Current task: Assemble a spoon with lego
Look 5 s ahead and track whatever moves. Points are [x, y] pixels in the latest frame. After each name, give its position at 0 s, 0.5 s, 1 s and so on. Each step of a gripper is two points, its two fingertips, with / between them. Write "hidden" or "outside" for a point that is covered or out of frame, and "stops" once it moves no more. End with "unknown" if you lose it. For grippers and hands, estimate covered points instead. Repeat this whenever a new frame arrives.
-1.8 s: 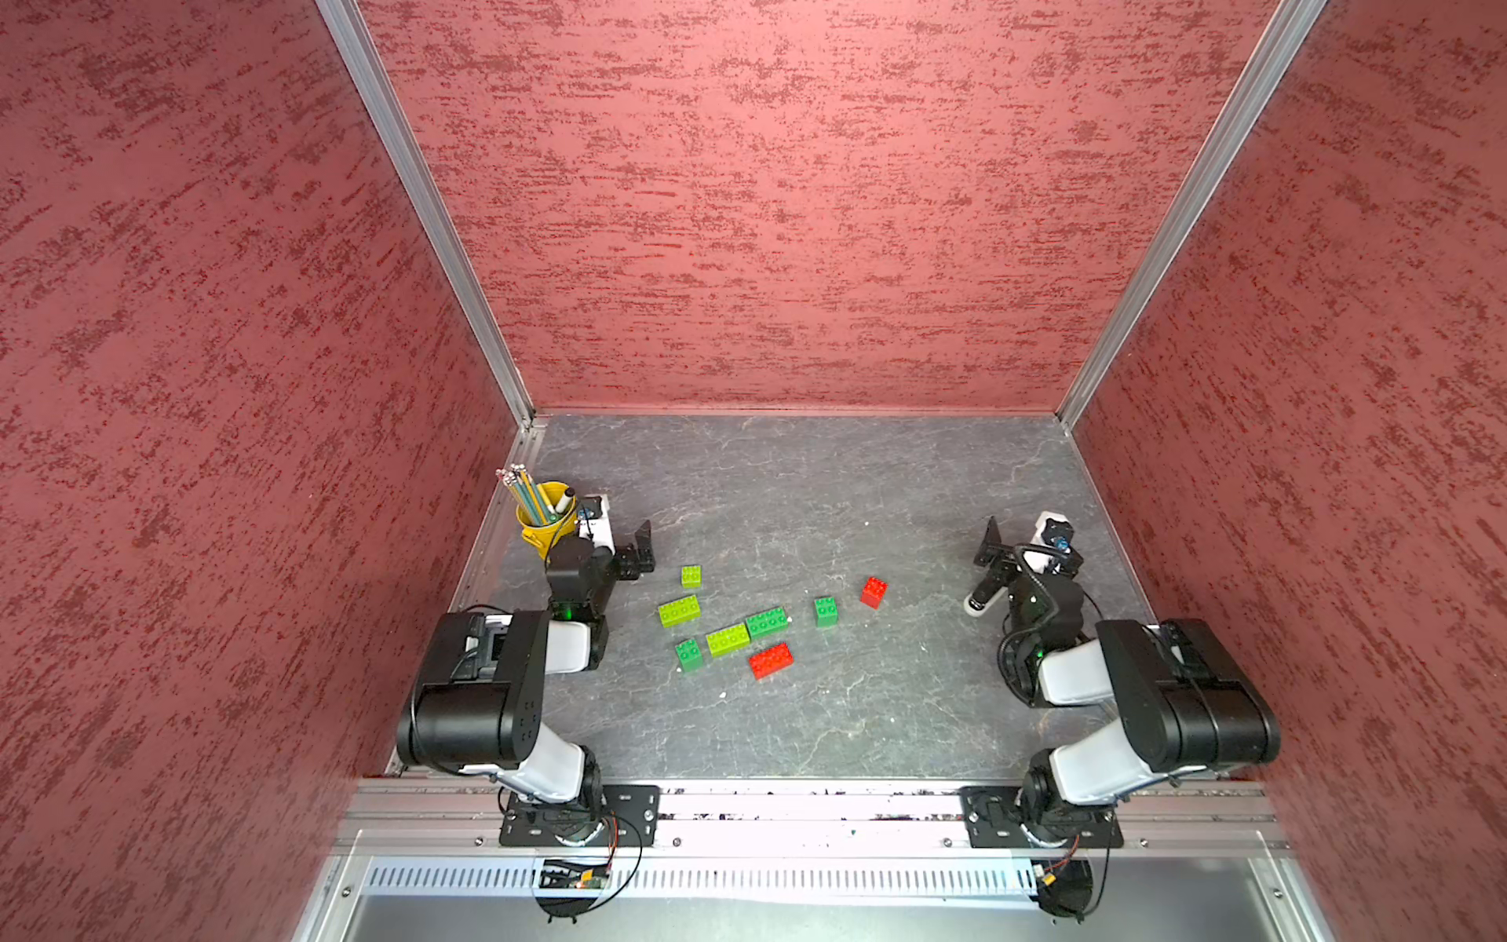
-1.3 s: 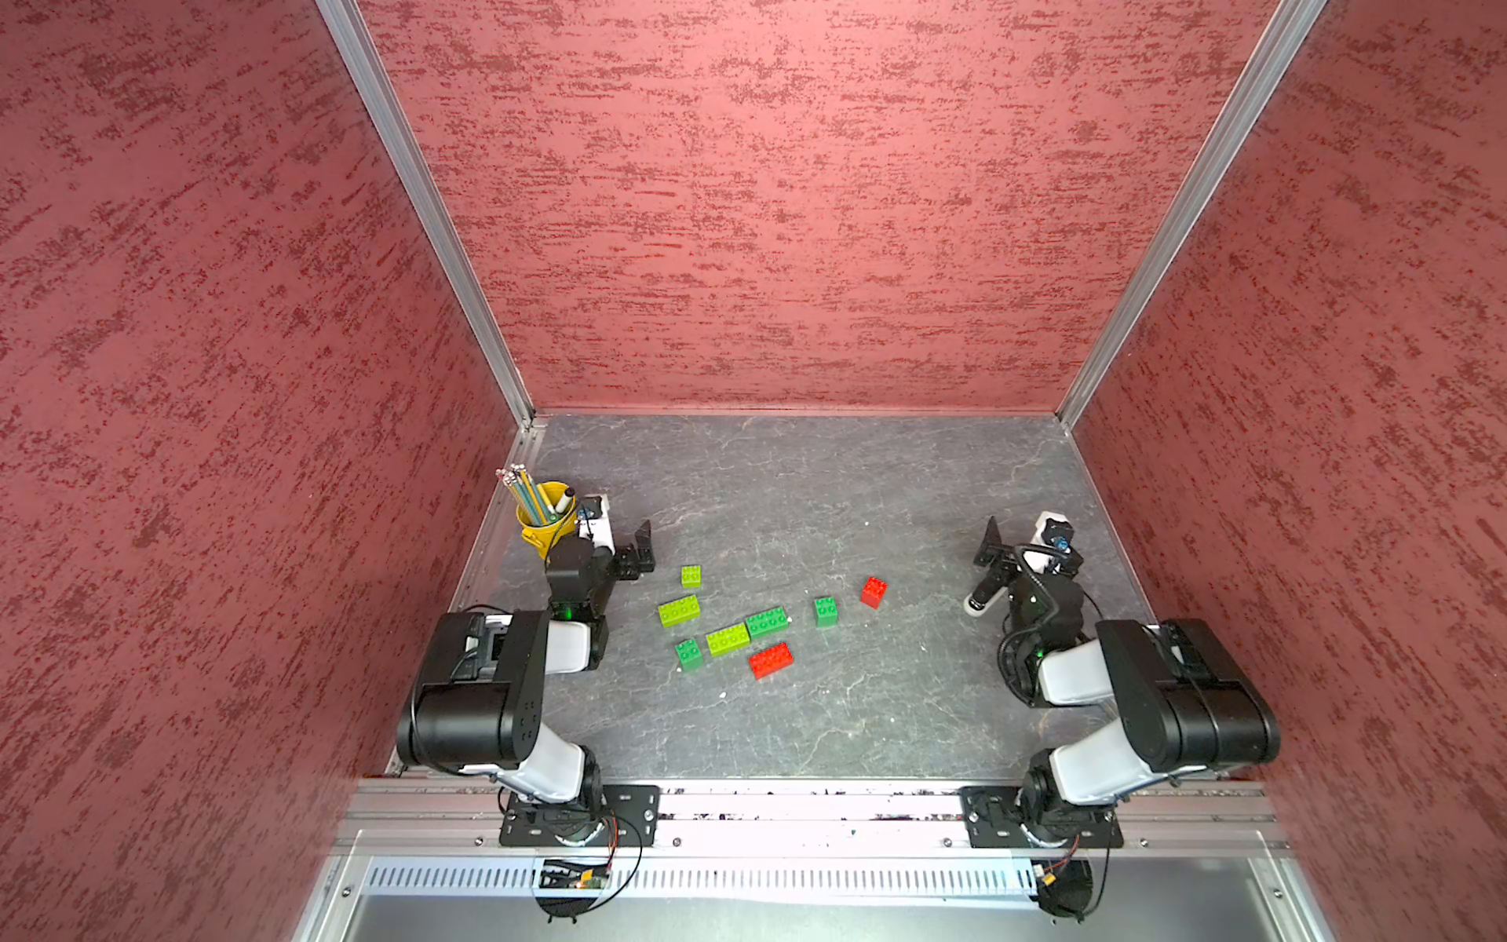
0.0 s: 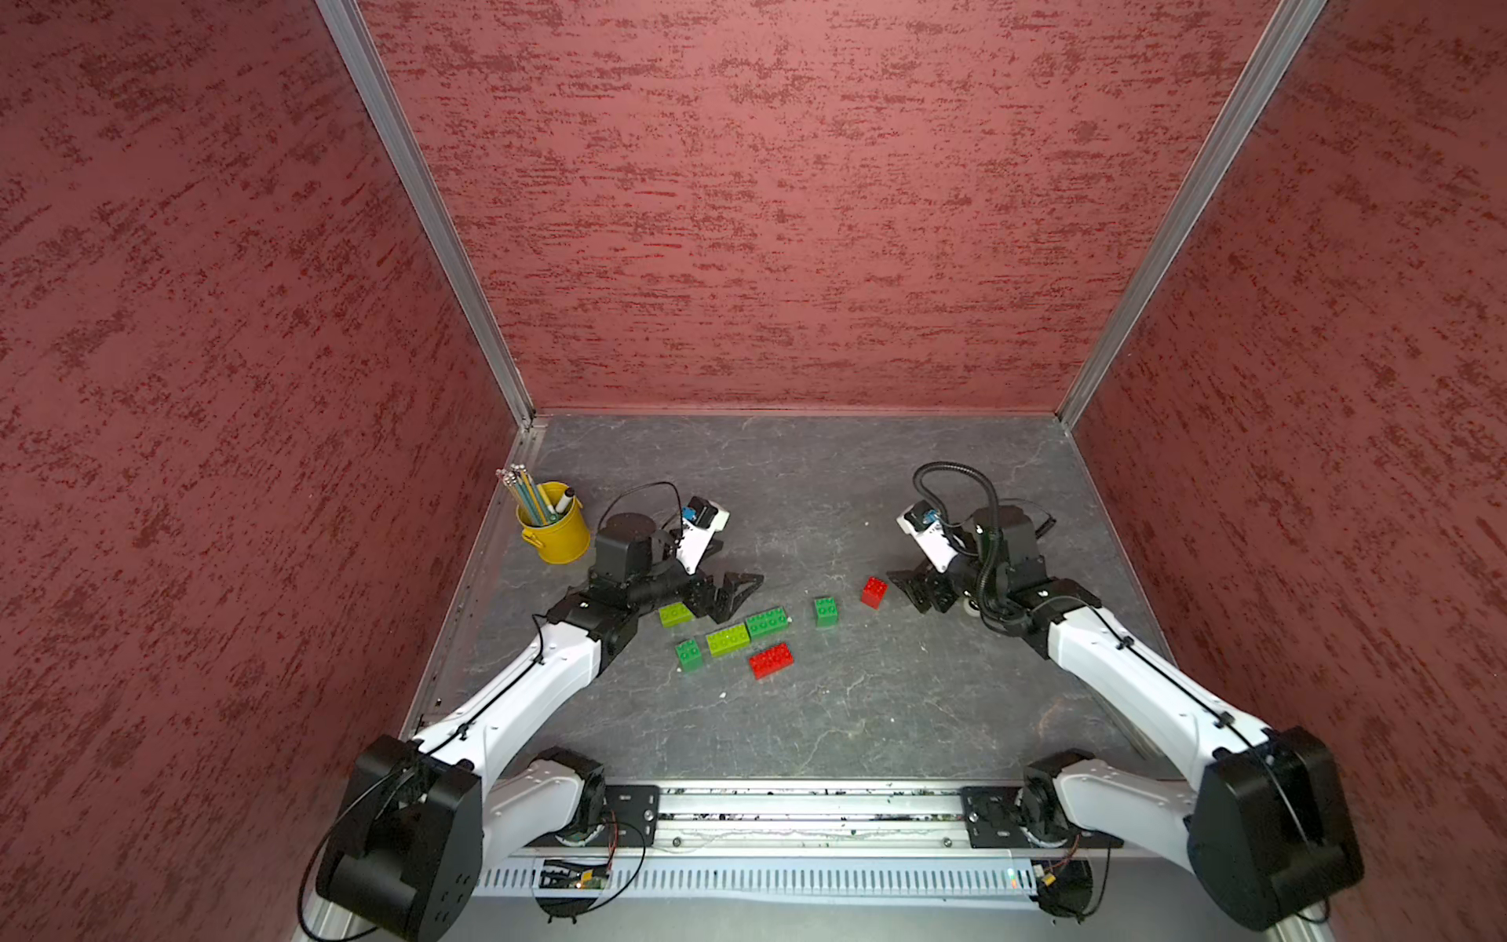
small green brick: [826, 610] [826, 610] [826, 610] [826, 610] [826, 610] [826, 610] [826, 610] [824, 607] [824, 601] [843, 578] [859, 578]
robot's left gripper: [723, 545]/[761, 579] [737, 565]/[771, 603] [736, 569]/[771, 607] [736, 570]/[771, 609] [736, 573]/[771, 612] [737, 570]/[772, 610] [736, 570]/[772, 610] [738, 571]/[774, 612] [738, 572]/[774, 614] [755, 584]/[787, 633] [766, 591]/[796, 641]
robot's right gripper: [889, 575]/[922, 541] [871, 597]/[889, 568] [866, 606]/[877, 582] [861, 603]/[866, 587] [856, 610]/[857, 587] [853, 611]/[856, 566] [824, 621]/[822, 581] [823, 623]/[820, 591] [819, 614]/[818, 596] [838, 565]/[843, 547] [856, 585]/[864, 569]

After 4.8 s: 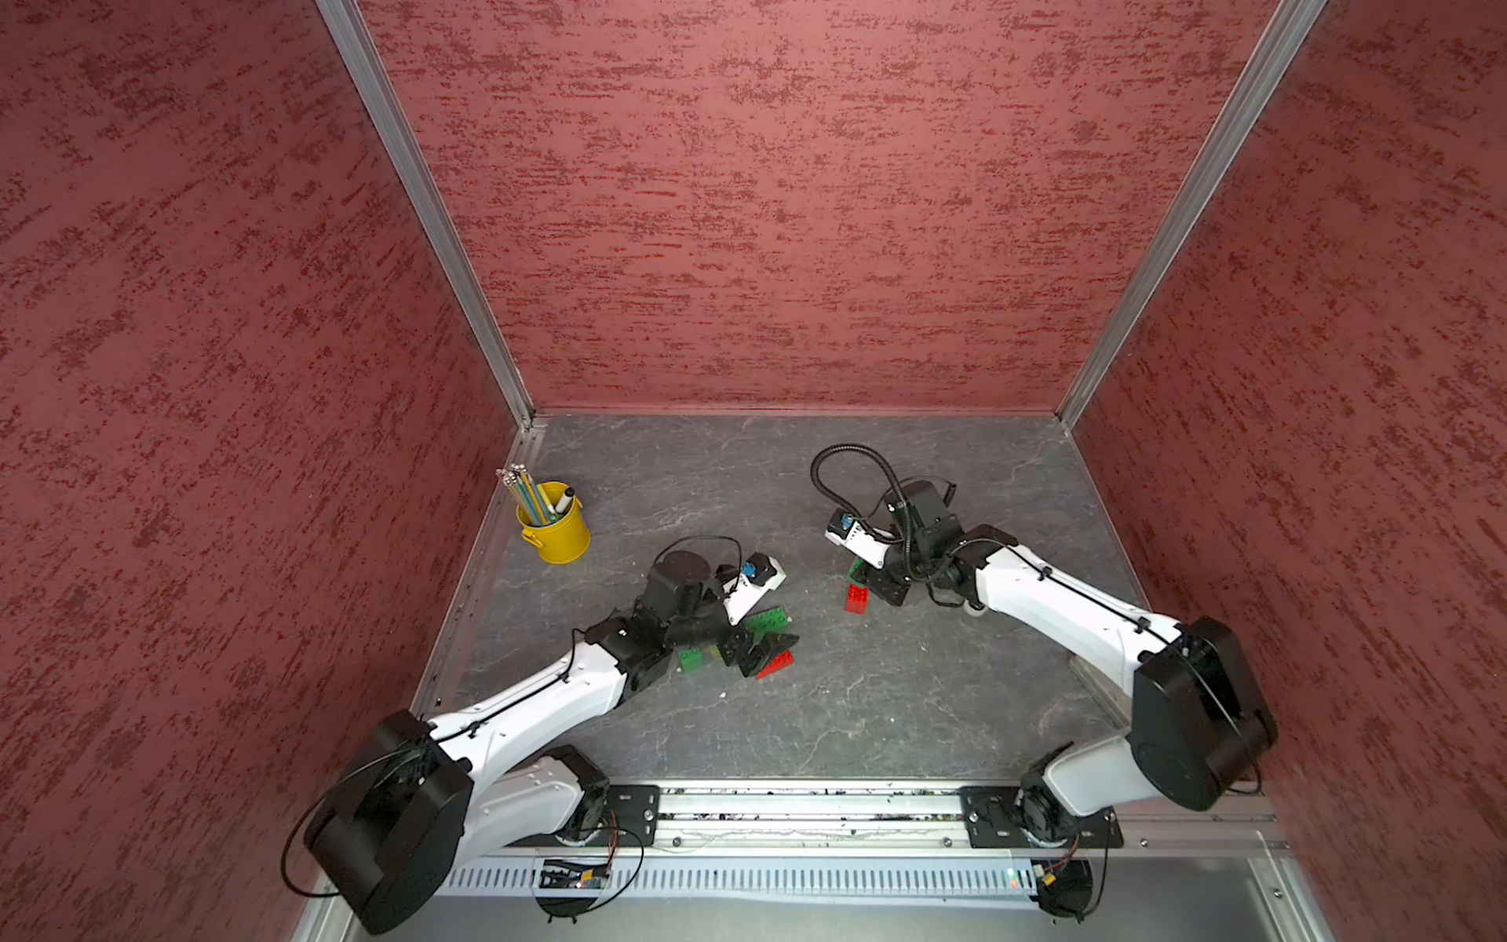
robot's left gripper: [766, 587]/[796, 639] [766, 592]/[796, 643] [766, 593]/[796, 643] [766, 594]/[796, 644] [766, 594]/[796, 644] [765, 596]/[795, 646] [764, 595]/[794, 646] [744, 579]/[779, 625] [682, 529]/[730, 552] [657, 535]/[707, 548] [656, 539]/[706, 551]
robot's right gripper: [854, 577]/[862, 561] [856, 588]/[863, 572] [859, 593]/[863, 576] [856, 594]/[859, 577] [856, 594]/[859, 577] [854, 590]/[857, 573] [852, 591]/[857, 564] [851, 582]/[860, 538] [825, 630]/[824, 583] [777, 672]/[768, 634] [773, 672]/[766, 644]

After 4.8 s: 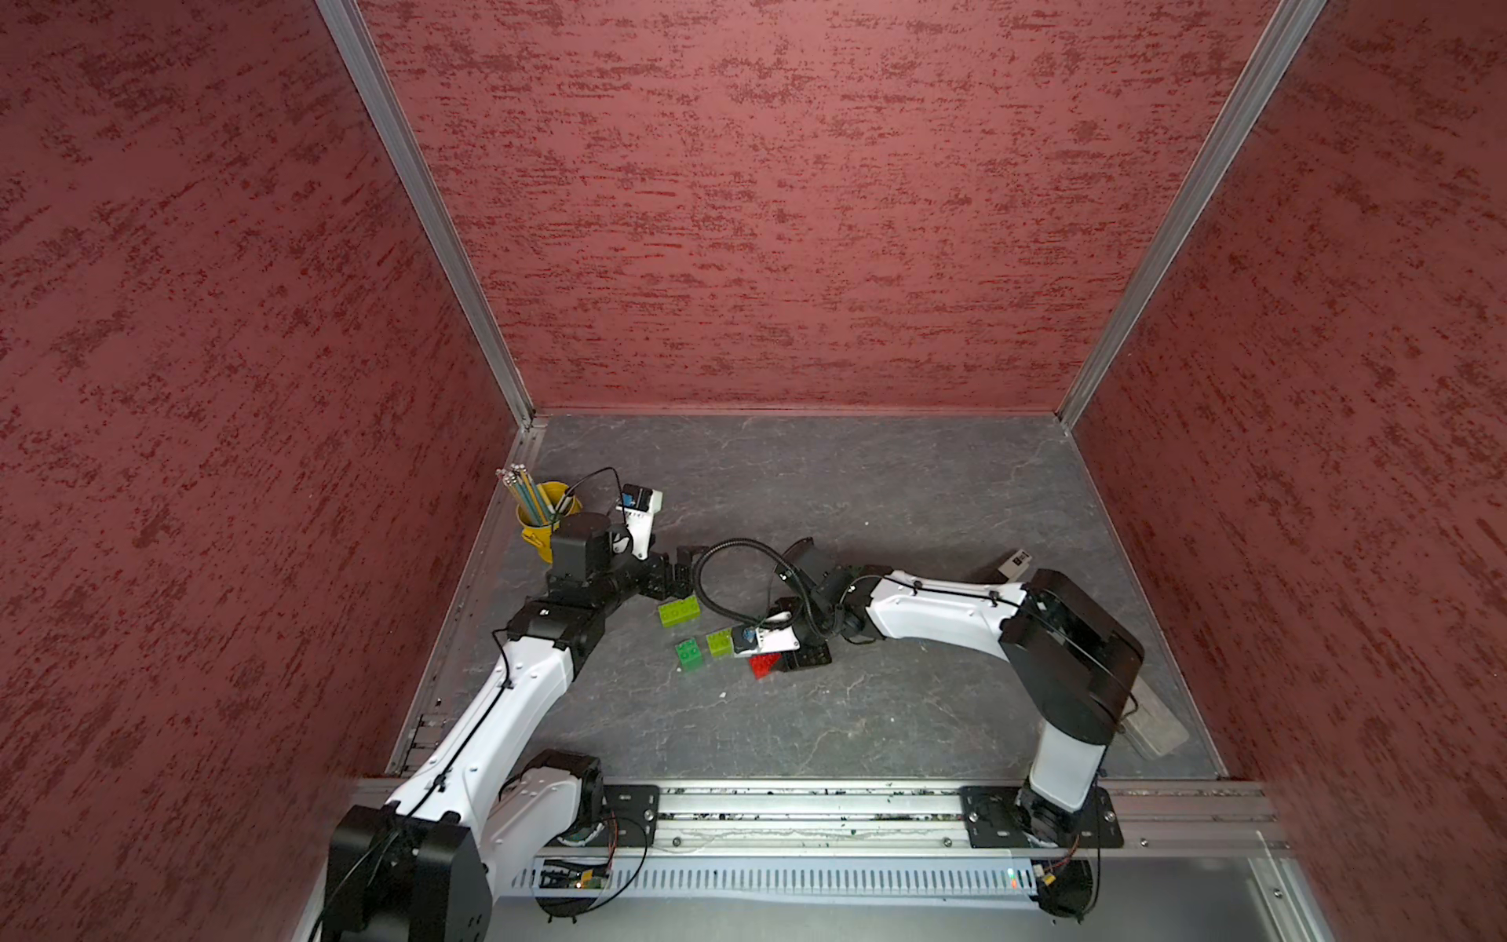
long red brick: [770, 659] [779, 632] [789, 605] [859, 558] [862, 565] stops
robot's left gripper: [655, 538]/[706, 550] [656, 540]/[706, 552] [672, 542]/[721, 560] [747, 567]/[782, 615] [758, 575]/[788, 627] stops
robot's right gripper: [772, 670]/[764, 639] [773, 670]/[767, 650] [791, 617]/[790, 597] [859, 567]/[864, 550] [861, 575]/[866, 559] stops

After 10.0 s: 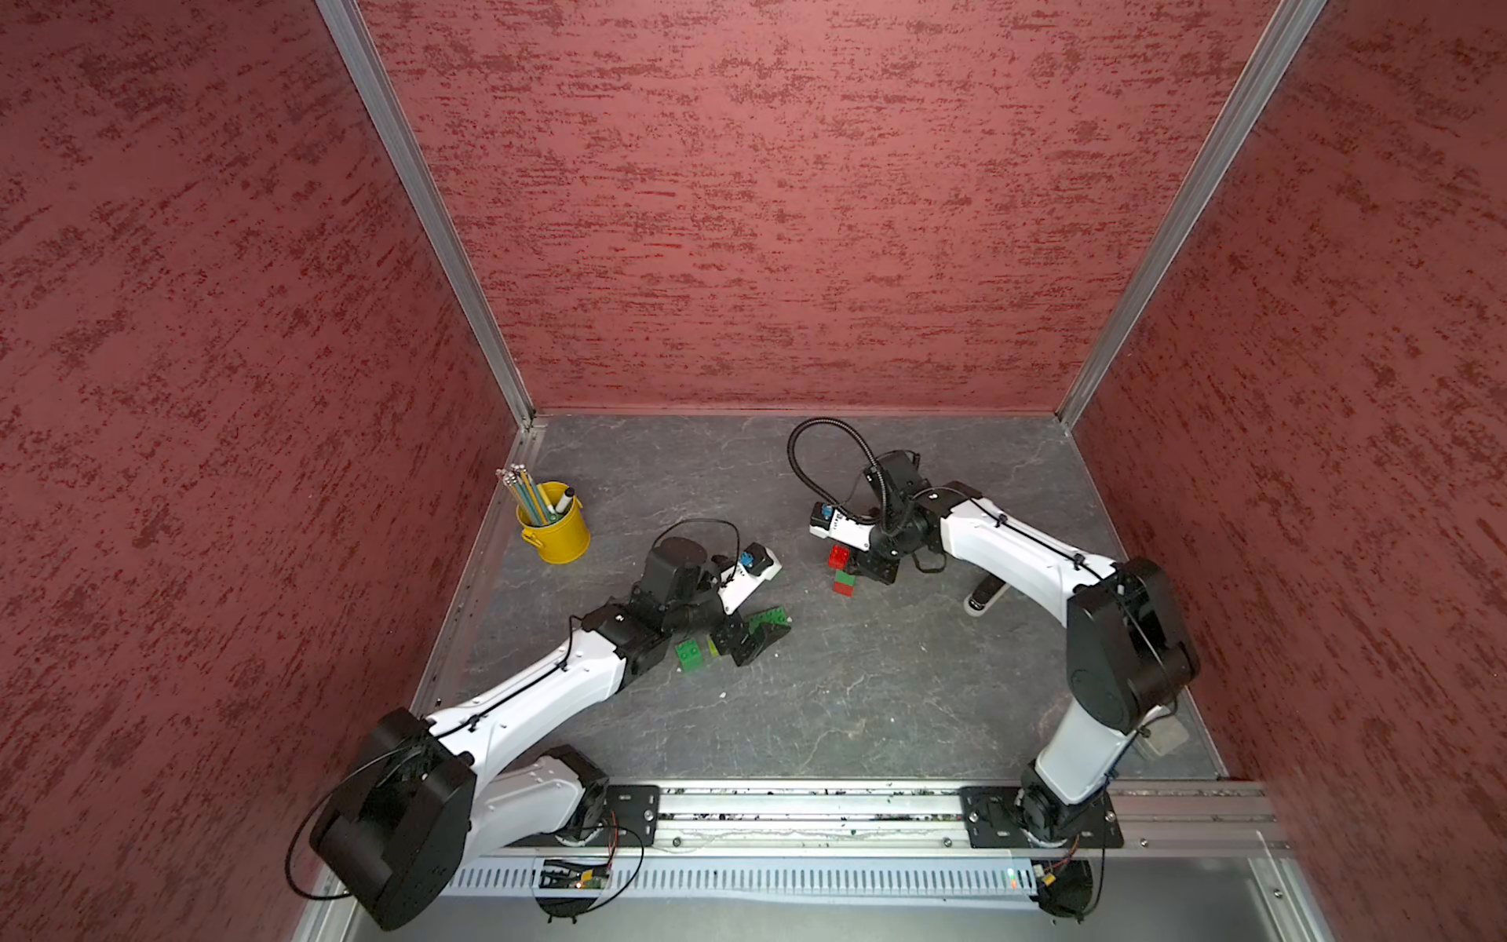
long green brick: [768, 622] [768, 622] [768, 622] [768, 622] [768, 622] [768, 622] [772, 604] [778, 581] [818, 553] [855, 546] [858, 555]
robot's left gripper: [757, 579]/[788, 629] [757, 579]/[787, 629] [752, 580]/[784, 629] [689, 537]/[737, 563] [636, 544]/[687, 543] [627, 549]/[677, 542] [627, 549]/[678, 543] [634, 550]/[684, 546] [666, 547]/[716, 557] [709, 560]/[753, 583] [723, 566]/[763, 595]
robot's right gripper: [848, 572]/[852, 556] [848, 580]/[854, 557] [848, 589]/[861, 545] [825, 583]/[831, 531] [781, 640]/[773, 598] [759, 633]/[751, 598] [763, 639]/[757, 613] [760, 627]/[758, 609] [815, 545]/[821, 527] [851, 553]/[861, 538] [852, 557]/[859, 541]

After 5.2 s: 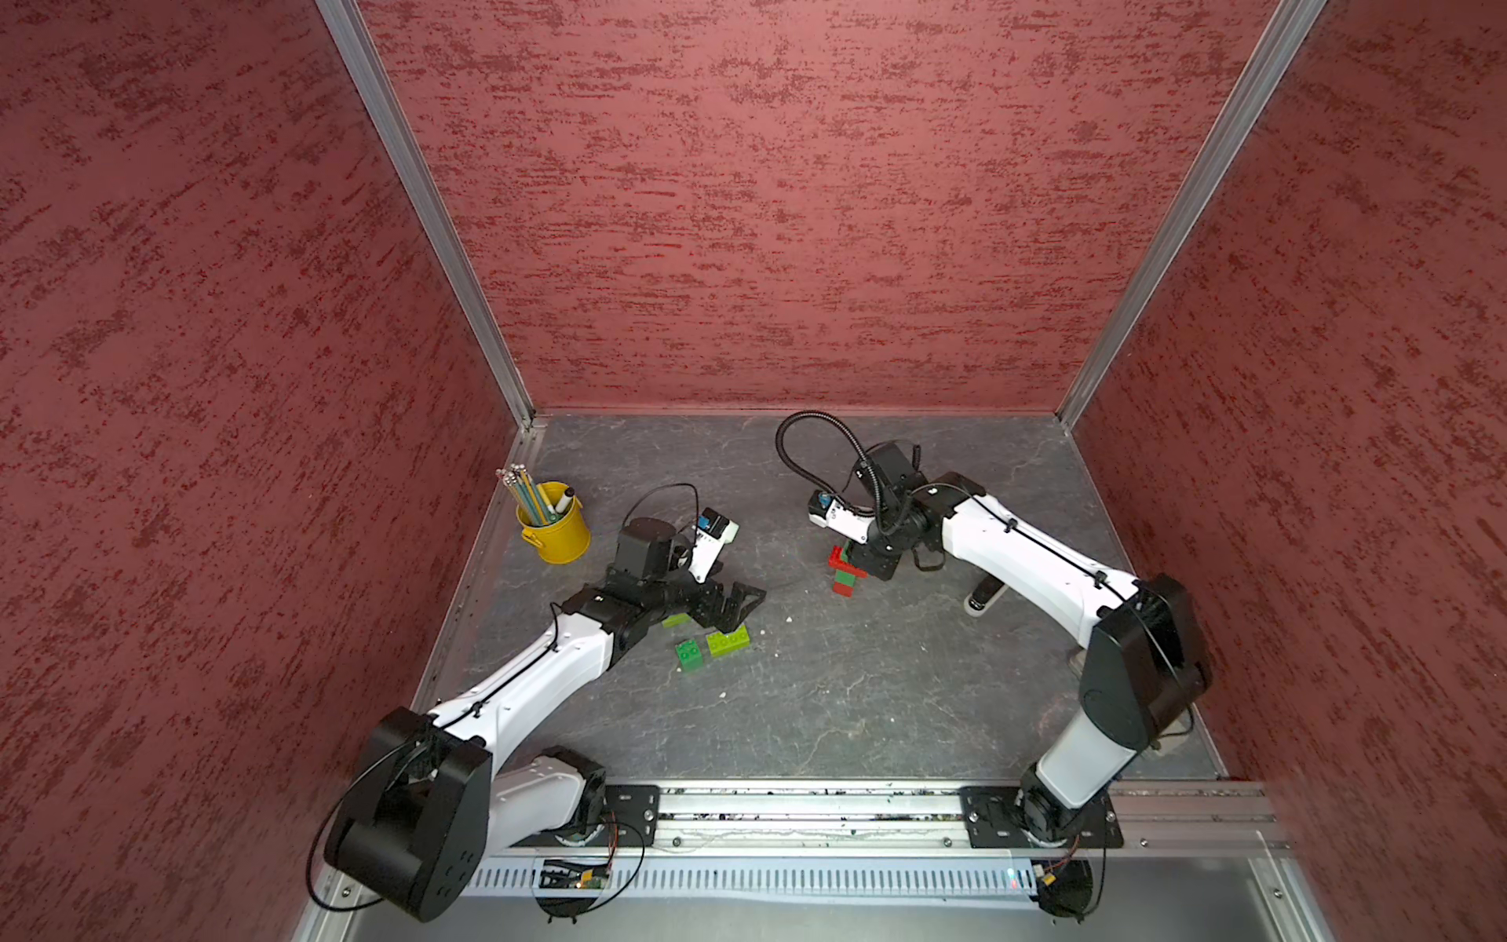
robot's left gripper: [724, 567]/[764, 596] [724, 567]/[764, 596] [724, 568]/[764, 596] [724, 567]/[764, 596] [721, 566]/[762, 594] [720, 565]/[761, 593] [637, 533]/[686, 531] [613, 553]/[661, 539] stops
robot's right gripper: [853, 562]/[861, 546] [853, 565]/[860, 549] [852, 564]/[858, 548] [848, 563]/[855, 548] [843, 563]/[852, 544] [836, 567]/[855, 532] [810, 578]/[820, 529] [745, 657]/[739, 617] [717, 656]/[709, 624] [722, 656]/[717, 635] [728, 631]/[727, 612]

